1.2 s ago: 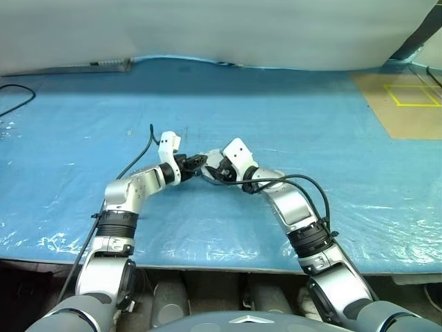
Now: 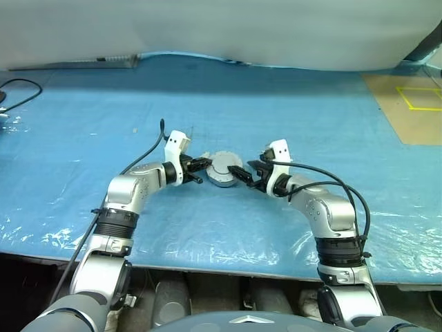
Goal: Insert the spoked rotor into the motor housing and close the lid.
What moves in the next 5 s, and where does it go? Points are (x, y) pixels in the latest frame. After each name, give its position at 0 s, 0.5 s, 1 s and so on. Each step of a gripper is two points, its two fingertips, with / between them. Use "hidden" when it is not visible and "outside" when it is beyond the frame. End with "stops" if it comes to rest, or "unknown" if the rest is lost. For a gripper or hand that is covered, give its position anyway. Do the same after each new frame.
grey round motor housing with lid: (224, 169) (224, 168) (223, 168) (219, 165) (212, 154) (203, 148) (194, 146) (190, 141) (192, 133) (181, 140) (180, 141)
left gripper: (212, 161)/(202, 181) (211, 161)/(203, 176) (210, 160)/(204, 170) (209, 154)/(204, 163) (201, 144)/(197, 162) (197, 139)/(193, 159) (196, 136)/(191, 154) (197, 131)/(191, 147) (201, 123)/(194, 139) (187, 132)/(178, 146) (180, 165)/(160, 160)
right gripper: (227, 167)/(247, 163) (227, 169)/(241, 171) (229, 169)/(237, 175) (227, 166)/(231, 175) (220, 157)/(223, 167) (215, 154)/(218, 163) (211, 155)/(214, 162) (210, 159)/(219, 158) (211, 165)/(233, 153) (209, 170)/(232, 159) (211, 176)/(233, 161)

